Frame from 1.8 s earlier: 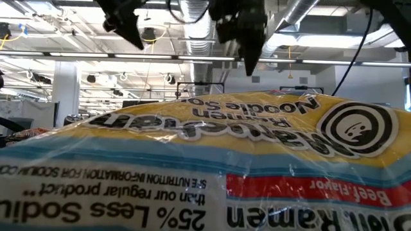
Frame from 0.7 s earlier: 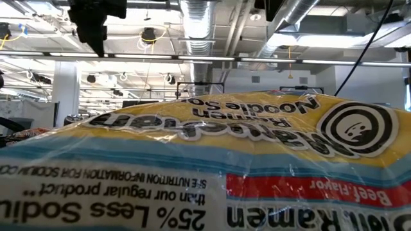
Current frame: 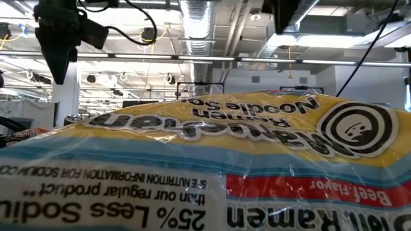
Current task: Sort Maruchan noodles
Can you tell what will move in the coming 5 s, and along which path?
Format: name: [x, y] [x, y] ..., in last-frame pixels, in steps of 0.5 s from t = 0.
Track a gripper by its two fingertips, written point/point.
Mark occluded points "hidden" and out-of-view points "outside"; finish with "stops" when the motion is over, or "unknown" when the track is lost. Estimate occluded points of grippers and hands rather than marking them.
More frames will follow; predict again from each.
red Maruchan noodle packet: hidden hidden hidden hidden hidden hidden hidden hidden [202, 89] [187, 77] [172, 65]
robot's left gripper: [61, 83]/[60, 79] [55, 97]/[55, 94] [59, 97]/[59, 94] [64, 97]/[64, 94] [65, 97]/[65, 93] [67, 97]/[67, 93] [67, 97]/[67, 93] [80, 95]/[82, 89] [107, 80]/[110, 70] [140, 67]/[144, 56] [146, 59]/[150, 46]
robot's right gripper: [285, 32]/[282, 37] [289, 58]/[286, 62] [277, 81]/[275, 84] [246, 78]/[243, 84] [246, 129]/[241, 130] [241, 153]/[238, 152] [238, 148]/[238, 148] [216, 113]/[216, 113] [199, 84]/[199, 84] [186, 63]/[186, 63] [178, 57]/[178, 57]

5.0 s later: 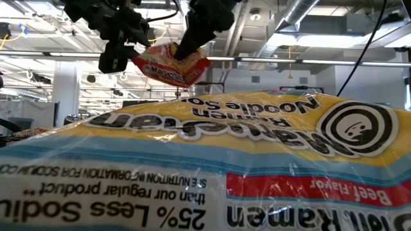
red Maruchan noodle packet: [172, 65] [164, 56] [157, 48] [153, 43] [153, 41] [153, 39] [154, 58] [156, 77] [153, 85] [150, 90] [148, 104]
robot's left gripper: [146, 59]/[150, 46] [150, 52]/[154, 39] [149, 52]/[152, 38] [148, 39]/[149, 24] [146, 30]/[146, 13] [148, 25]/[147, 24] [152, 35]/[152, 35] [151, 59]/[151, 59] [152, 71]/[152, 71] [144, 77]/[144, 77] [149, 94]/[149, 94]
robot's right gripper: [178, 57]/[178, 57] [170, 52]/[170, 52] [165, 45]/[165, 45] [163, 32]/[163, 32] [160, 30]/[160, 30] [160, 31]/[160, 31] [169, 39]/[170, 38] [187, 46]/[189, 41] [198, 45]/[199, 42] [199, 49]/[200, 46] [199, 51]/[201, 47]

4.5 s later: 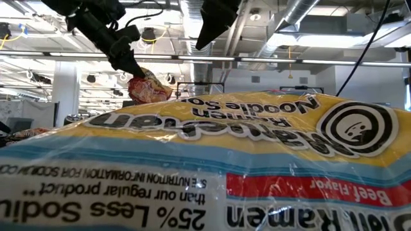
red Maruchan noodle packet: [150, 90] [148, 104] [146, 110] [145, 113] [145, 113] hidden hidden hidden hidden hidden hidden
robot's left gripper: [144, 77]/[144, 77] [149, 94]/[149, 94] [147, 100]/[148, 100] [141, 98]/[145, 95] [153, 83]/[156, 77] [146, 114]/[149, 111] [143, 128]/[146, 126] [145, 128]/[148, 127] [149, 126]/[152, 124] [151, 104]/[154, 101] [134, 74]/[136, 69]
robot's right gripper: [199, 49]/[200, 46] [199, 51]/[201, 47] [199, 51]/[201, 47] [202, 52]/[204, 49] [203, 54]/[205, 51] [203, 54]/[205, 51] [203, 54]/[205, 51] [203, 54]/[205, 51] [203, 54]/[205, 51] [203, 54]/[205, 51] [229, 66]/[229, 63]

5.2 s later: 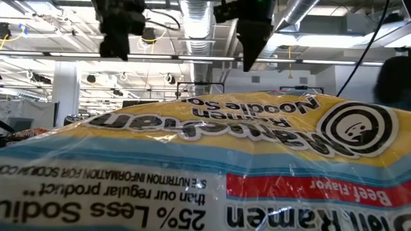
black and white noodle packet: [40, 139] [40, 139] [40, 139] [40, 139] [40, 139] [40, 139] [40, 140] [48, 139] [61, 138] [78, 123] [96, 106]
robot's left gripper: [127, 59]/[128, 54] [101, 45]/[104, 39] [81, 56]/[84, 46] [75, 63]/[79, 52] [72, 68]/[74, 60] [57, 99]/[59, 94] [51, 128]/[53, 127] [47, 141]/[51, 142] [61, 140]/[61, 141] [89, 114]/[89, 114] [107, 87]/[107, 87]
robot's right gripper: [249, 72]/[249, 68] [292, 84]/[292, 79] [315, 70]/[317, 67] [317, 59]/[318, 61] [313, 58]/[314, 60] [317, 58]/[316, 60] [317, 57]/[316, 60] [316, 57]/[315, 60] [316, 56]/[316, 60] [309, 48]/[309, 55] [290, 40]/[292, 49]

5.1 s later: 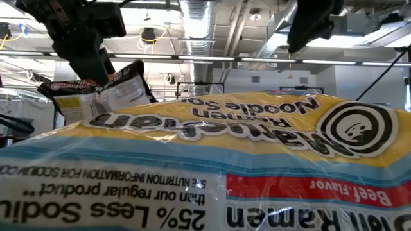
black and white noodle packet: [100, 103] [97, 100] [94, 97] [100, 88] [116, 78] [121, 78] [127, 81] [137, 74] [143, 68] [148, 70] [153, 72]
robot's left gripper: [109, 83]/[109, 83] [100, 77]/[100, 77] [101, 74]/[101, 74] [110, 69]/[110, 69] [121, 58]/[121, 58] [126, 58]/[126, 58] [133, 60]/[133, 60] [141, 52]/[141, 52] [153, 47]/[153, 47] [157, 50]/[157, 50] [160, 47]/[160, 47]
robot's right gripper: [287, 46]/[289, 54] [253, 73]/[257, 86] [194, 42]/[199, 70] [187, 46]/[192, 73] [186, 51]/[180, 70] [176, 64]/[169, 64] [176, 69]/[170, 65] [177, 75]/[172, 69] [165, 53]/[164, 48] [167, 60]/[167, 58] [176, 70]/[176, 70]

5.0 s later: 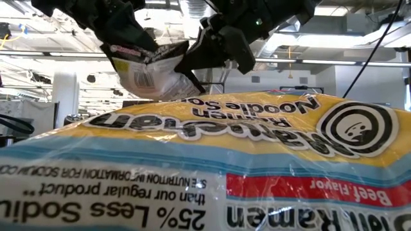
black and white noodle packet: [153, 72] [171, 86] [191, 61] [212, 27] [211, 4] [218, 0] [233, 0] [248, 0] [245, 0] [243, 0] [241, 0]
robot's left gripper: [160, 47]/[160, 47] [156, 17]/[156, 17] [163, 19]/[163, 9] [168, 21]/[170, 2] [171, 5]/outside [182, 22]/[184, 8] [197, 33]/[199, 23] [204, 16]/[203, 4] [204, 17]/[203, 1] [205, 6]/outside [206, 6]/outside
robot's right gripper: [176, 70]/[176, 70] [185, 73]/[185, 73] [195, 42]/[195, 41] outside outside outside outside outside outside outside outside

